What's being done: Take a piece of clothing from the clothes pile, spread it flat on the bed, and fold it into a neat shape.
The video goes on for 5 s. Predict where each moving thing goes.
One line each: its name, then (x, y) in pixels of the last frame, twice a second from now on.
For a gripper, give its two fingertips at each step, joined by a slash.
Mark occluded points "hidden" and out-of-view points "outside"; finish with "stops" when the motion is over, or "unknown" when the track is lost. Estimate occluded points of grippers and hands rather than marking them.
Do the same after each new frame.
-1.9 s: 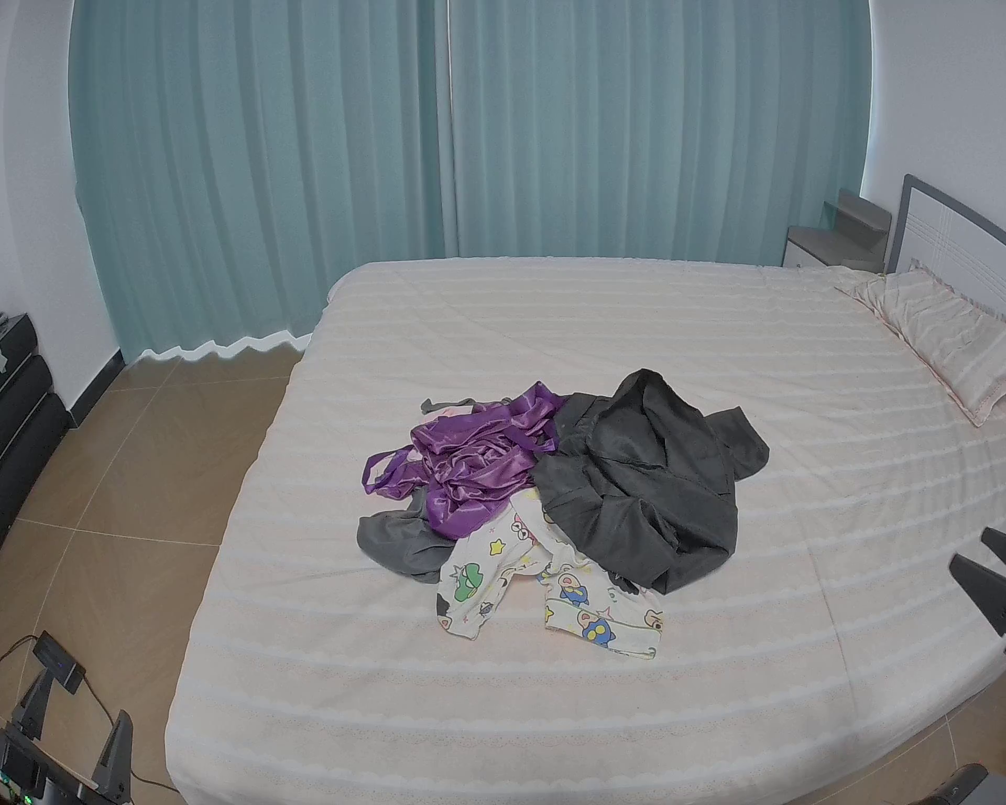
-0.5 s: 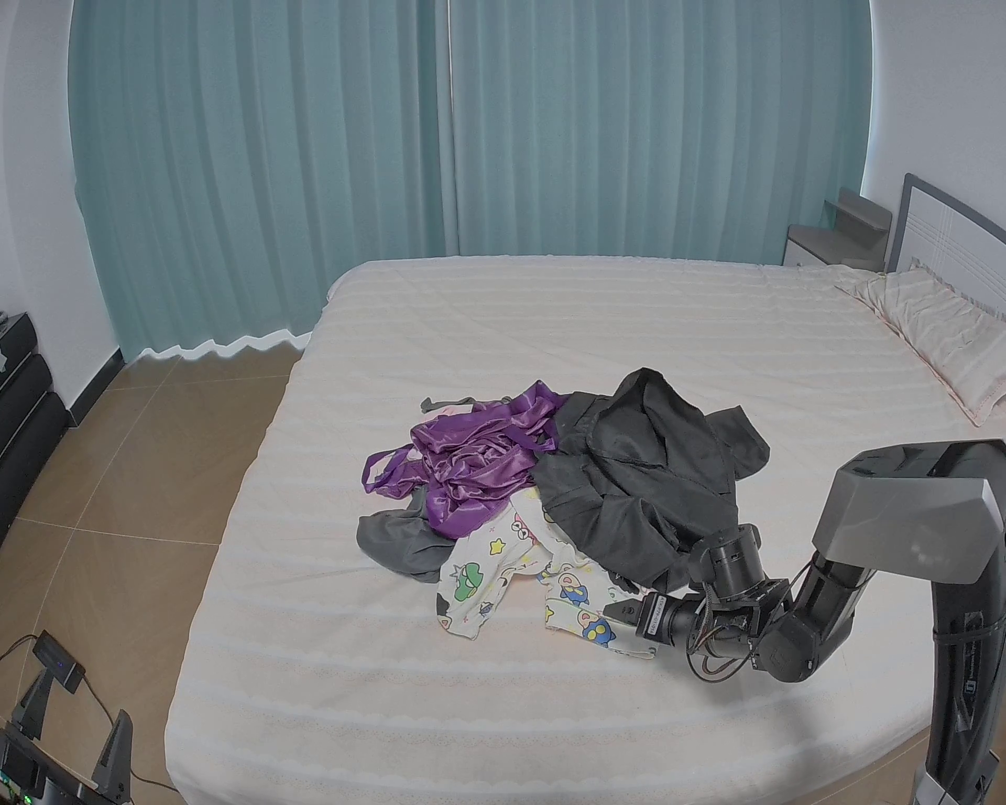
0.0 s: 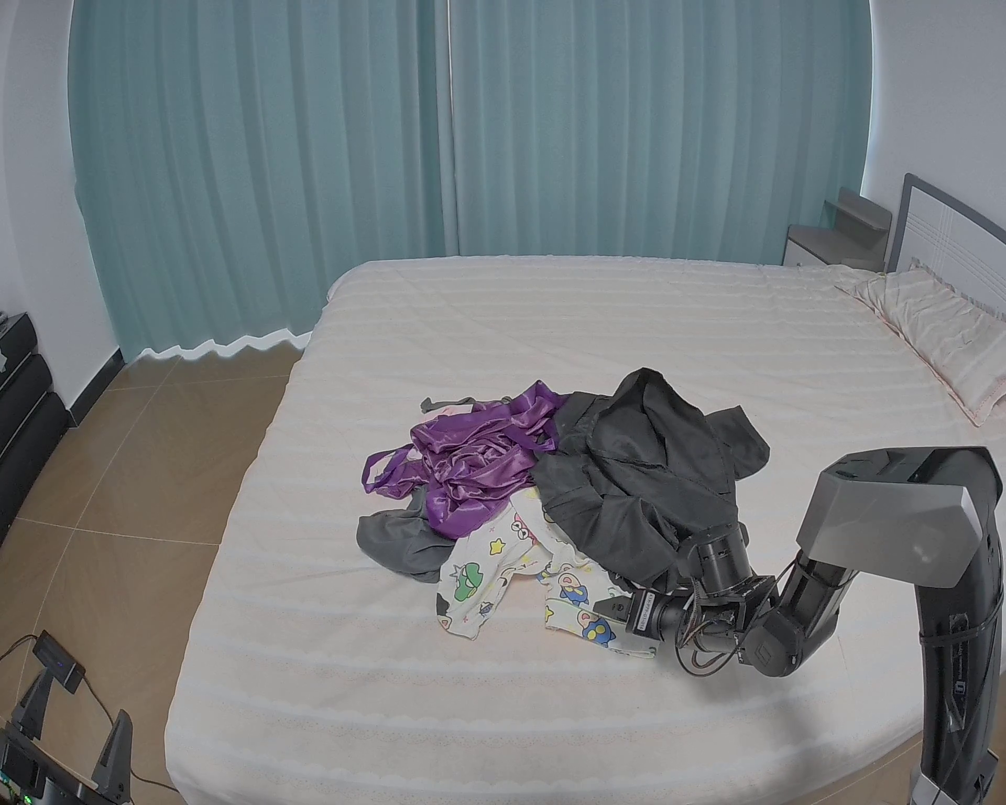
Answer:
white cartoon-print pajama shirt: (544, 557) (542, 557) (542, 558) (547, 561) (561, 564) (590, 559) (619, 547) (632, 540) (636, 530) (640, 525) (644, 520)
robot's left gripper: (51, 671)/(123, 712) (51, 671)/(123, 712) (51, 671)/(123, 712) (51, 671)/(123, 712) (51, 671)/(123, 712) (38, 658)/(106, 699) (76, 581)/(138, 653) (275, 558)/(346, 616) (445, 605)/(522, 634) (471, 608)/(546, 619) (481, 599)/(545, 600)
robot's right gripper: (599, 606)/(657, 624) (575, 612)/(633, 626) (606, 625)/(609, 626) (623, 620)/(625, 621) (664, 610)/(666, 609) (731, 497)/(731, 496) (759, 397)/(759, 398) (765, 351)/(765, 352) (762, 322)/(761, 323) (751, 310)/(751, 312) (756, 290)/(756, 292)

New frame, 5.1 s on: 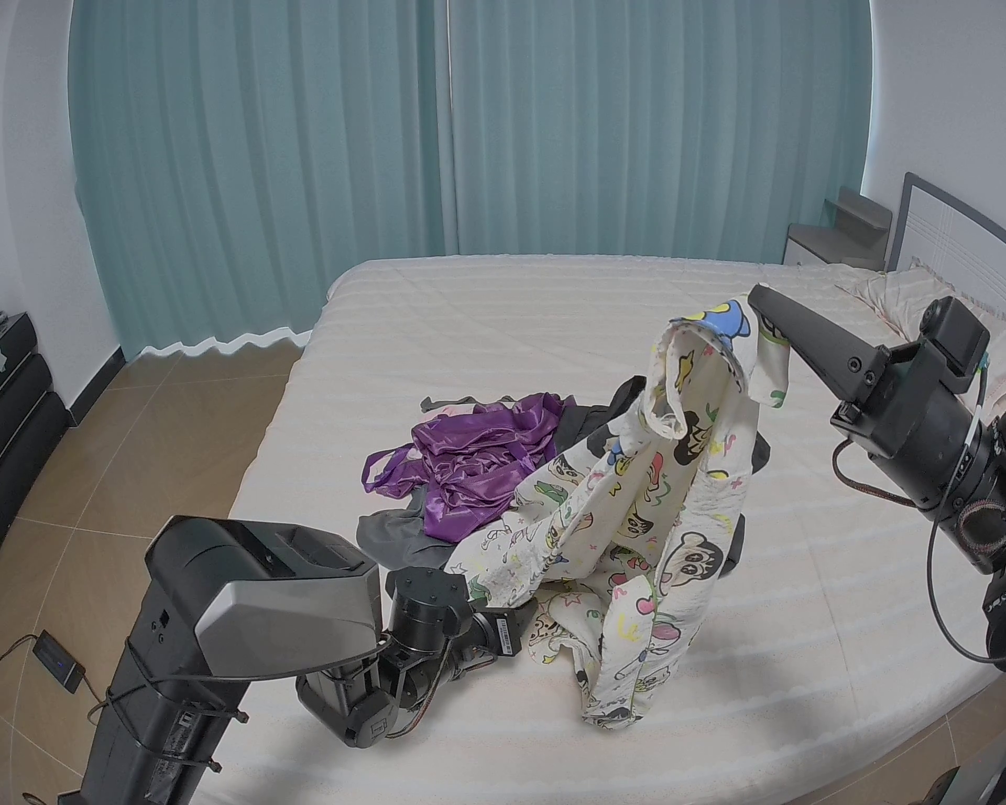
white cartoon-print pajama shirt: (644, 519) (644, 549) (604, 517) (563, 516) (569, 569) (569, 567) (570, 558) (564, 559) (549, 558) (533, 558) (527, 563)
robot's left gripper: (484, 599)/(531, 600) (444, 558)/(447, 558) (376, 417)/(379, 416) (334, 354)/(337, 352) (371, 432)/(374, 430) (384, 448)/(387, 447) (386, 438)/(388, 436) (389, 438)/(392, 436) (389, 436)/(391, 434) (385, 422)/(388, 420) (384, 421)/(387, 419)
robot's right gripper: (758, 292)/(758, 294) (765, 349)/(766, 350) (740, 312)/(741, 314) (779, 285)/(779, 288) (736, 377)/(736, 380) (730, 392)/(731, 394) (741, 379)/(741, 382) (745, 376)/(745, 379) (757, 365)/(757, 367) (774, 350)/(774, 353) (782, 344)/(783, 347)

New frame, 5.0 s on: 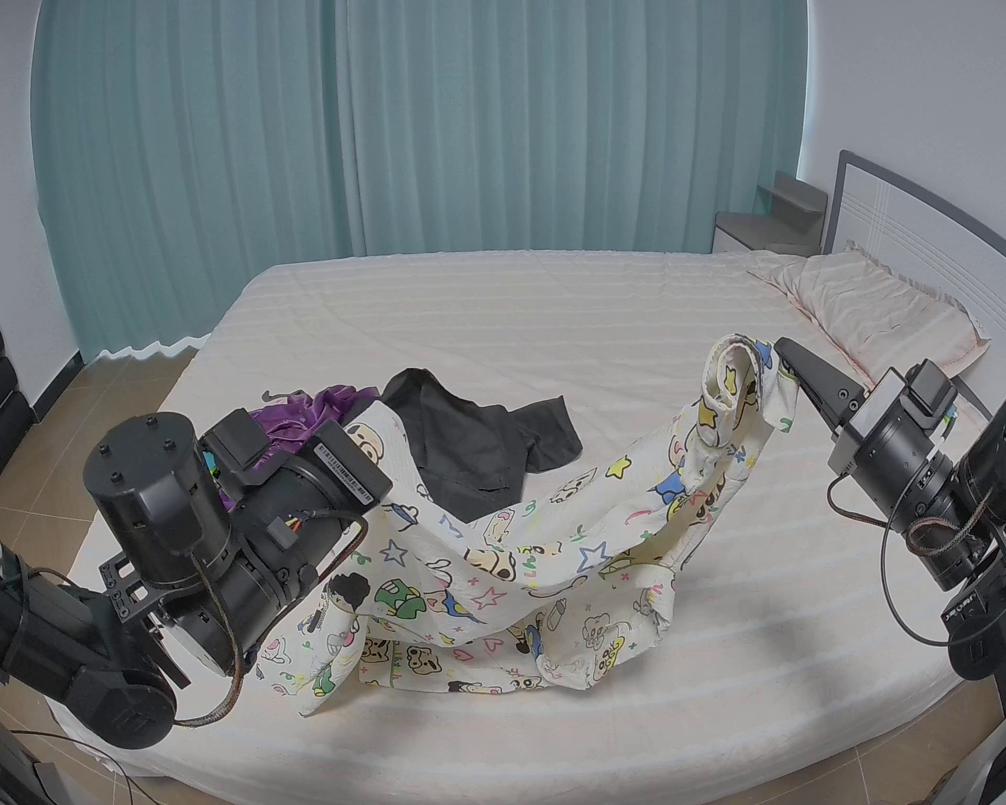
white cartoon-print pajama shirt: (527, 563) (529, 567) (532, 568) (534, 568) (536, 568) (538, 568) (550, 552) (560, 536) (557, 531) (554, 525) (532, 518)
robot's left gripper: (384, 421)/(387, 419) (382, 420)/(385, 417) (382, 419)/(385, 416) (382, 419)/(384, 417) (383, 420)/(386, 418) (384, 423)/(387, 421) (367, 402)/(370, 400) (328, 377)/(331, 375) (265, 334)/(268, 331) (229, 336)/(232, 333) (269, 380)/(272, 377)
robot's right gripper: (782, 345)/(782, 347) (787, 342)/(787, 345) (791, 338)/(791, 341) (796, 335)/(796, 338) (797, 335)/(797, 338) (797, 335)/(797, 338) (811, 325)/(810, 328) (836, 308)/(835, 311) (898, 246)/(896, 249) (858, 210)/(857, 214) (764, 228)/(764, 231)

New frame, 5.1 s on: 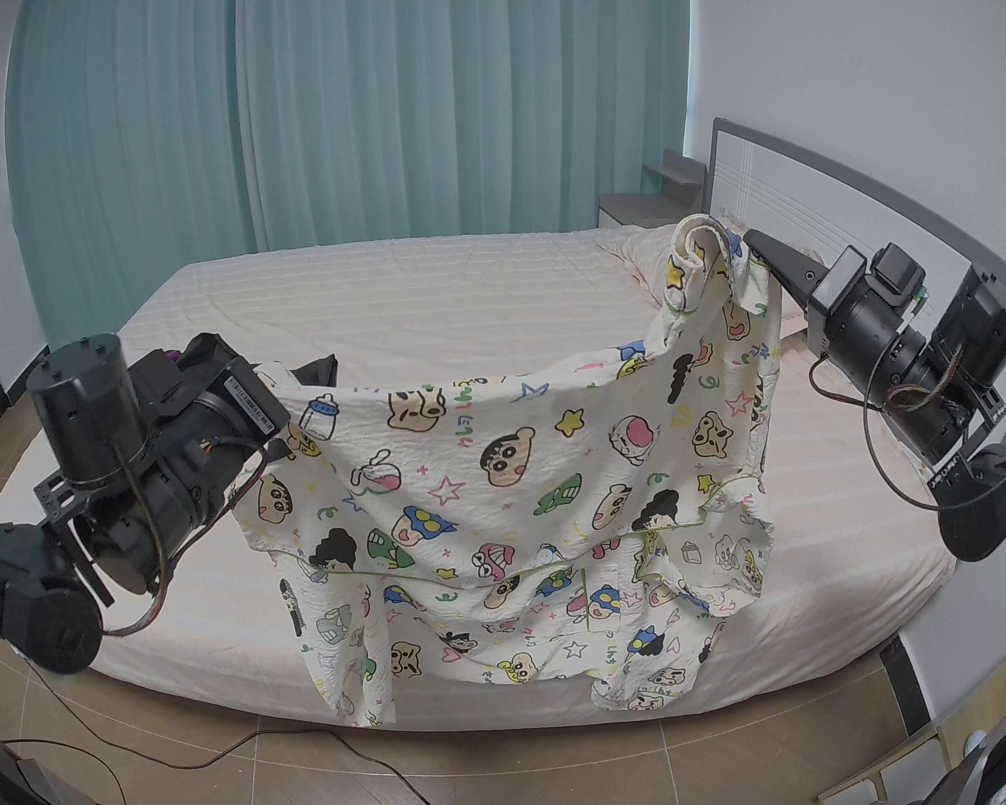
white cartoon-print pajama shirt: (527, 516) (538, 538) (548, 561) (550, 591) (548, 616) (545, 632) (542, 645) stops
robot's left gripper: (277, 374)/(280, 372) (311, 375)/(314, 373) (344, 412)/(346, 411) (361, 455)/(363, 453) (366, 480)/(368, 478) (337, 502)/(383, 458) (291, 504)/(332, 460) (266, 506)/(300, 454) (264, 565)/(287, 496) (277, 581)/(299, 511) (279, 586)/(301, 516)
robot's right gripper: (751, 237)/(752, 240) (725, 257)/(727, 259) (696, 305)/(698, 307) (673, 356)/(675, 358) (667, 386)/(668, 387) (647, 377)/(680, 412) (690, 407)/(724, 447) (748, 523)/(783, 550) (756, 565)/(790, 584) (746, 589)/(778, 600) (737, 594)/(766, 603)

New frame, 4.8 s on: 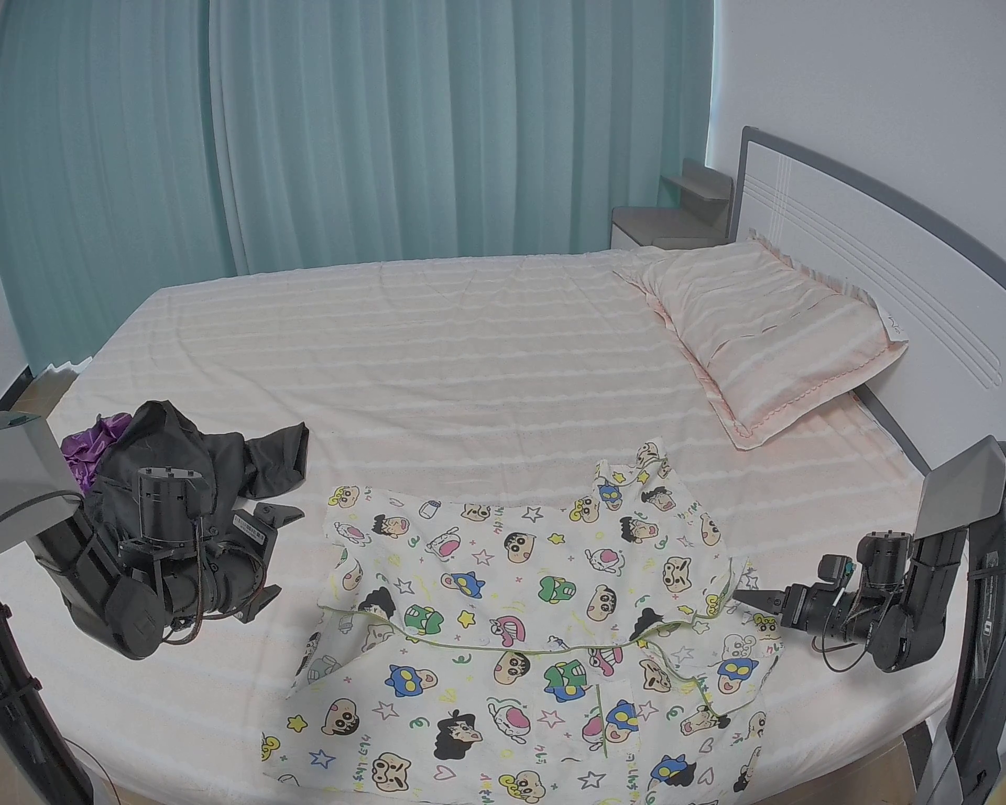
white cartoon-print pajama shirt: (542, 645) (542, 645) (553, 640) (561, 639) (561, 640) (561, 635) (559, 612) (556, 596) (560, 587) (593, 591) (619, 598)
robot's left gripper: (279, 585)/(300, 515) (279, 586)/(301, 517) (278, 588)/(300, 519) (279, 590)/(301, 520) (281, 596)/(303, 527) (294, 611)/(318, 542) (297, 616)/(322, 548) (296, 607)/(321, 540) (297, 607)/(321, 540) (297, 609)/(322, 542) (309, 620)/(336, 554)
robot's right gripper: (737, 593)/(769, 603) (750, 601)/(752, 601) (792, 570)/(793, 571) (803, 568)/(805, 569) (791, 556)/(821, 573) (786, 549)/(817, 565) (787, 547)/(818, 562) (784, 548)/(815, 563) (780, 556)/(812, 570) (782, 549)/(814, 563) (785, 541)/(817, 554)

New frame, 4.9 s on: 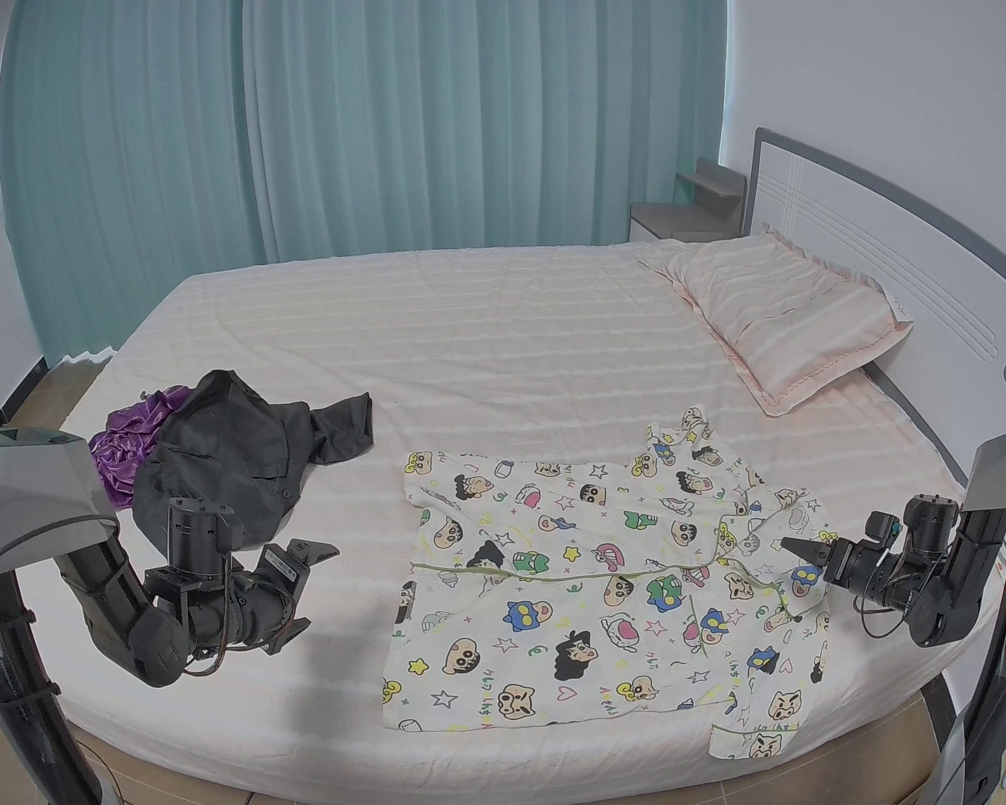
white cartoon-print pajama shirt: (619, 594) (620, 614) (621, 634) (621, 634) (621, 634) (621, 634) (618, 636) stops
robot's left gripper: (307, 618)/(334, 552) (328, 635)/(363, 574) (369, 695)/(439, 683) (385, 703)/(460, 708) (412, 707)/(431, 709) (437, 701)/(440, 701) (489, 745)/(492, 746) (497, 773)/(500, 774) (467, 777)/(518, 801) (470, 763)/(547, 771) (471, 755)/(545, 750)

